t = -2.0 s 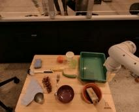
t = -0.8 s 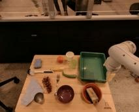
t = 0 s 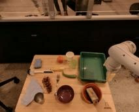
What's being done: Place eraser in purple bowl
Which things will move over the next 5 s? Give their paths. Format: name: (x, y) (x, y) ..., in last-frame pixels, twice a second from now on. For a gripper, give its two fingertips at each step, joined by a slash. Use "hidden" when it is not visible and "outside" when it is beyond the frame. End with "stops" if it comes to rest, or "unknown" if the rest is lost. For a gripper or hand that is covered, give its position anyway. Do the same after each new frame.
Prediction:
robot's right gripper: (108, 81)/(104, 65) (108, 81)/(104, 65) (108, 81)/(104, 65) (106, 83)/(102, 67) (104, 85)/(105, 69) (103, 88)/(105, 72) (103, 88)/(105, 72) (100, 92)/(105, 76) (99, 94)/(108, 80) (97, 98)/(109, 86) (97, 98)/(109, 86)

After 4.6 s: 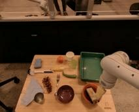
robot's right gripper: (97, 98)/(109, 86) (97, 98)/(109, 86) (92, 100)/(104, 88) (90, 100)/(103, 91) (88, 100)/(101, 95) (88, 100)/(101, 95) (86, 102)/(100, 96) (85, 102)/(99, 96) (84, 103)/(97, 97) (84, 101)/(97, 95) (86, 99)/(96, 95)

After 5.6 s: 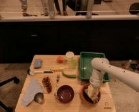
whiteboard eraser: (91, 96) (91, 95) (90, 96) (89, 97) (87, 98) (83, 101) (78, 103) (75, 103) (73, 104) (73, 104) (71, 104)
robot's right gripper: (91, 96)/(93, 96) (92, 95)/(93, 95) (93, 94)/(94, 94) (93, 95)/(93, 95) (89, 99)/(90, 98) (86, 101)/(86, 101) (80, 104)/(81, 103) (75, 105)/(75, 104) (74, 104)/(75, 103) (75, 107)/(75, 106) (72, 105)/(73, 104)

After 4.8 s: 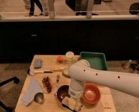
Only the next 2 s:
whiteboard eraser: (72, 105) (70, 103) (69, 101) (68, 99) (68, 98)
robot's right gripper: (73, 106)/(74, 105) (71, 104)/(72, 103) (69, 102)/(70, 101) (68, 100)/(69, 99) (68, 98)/(69, 98)

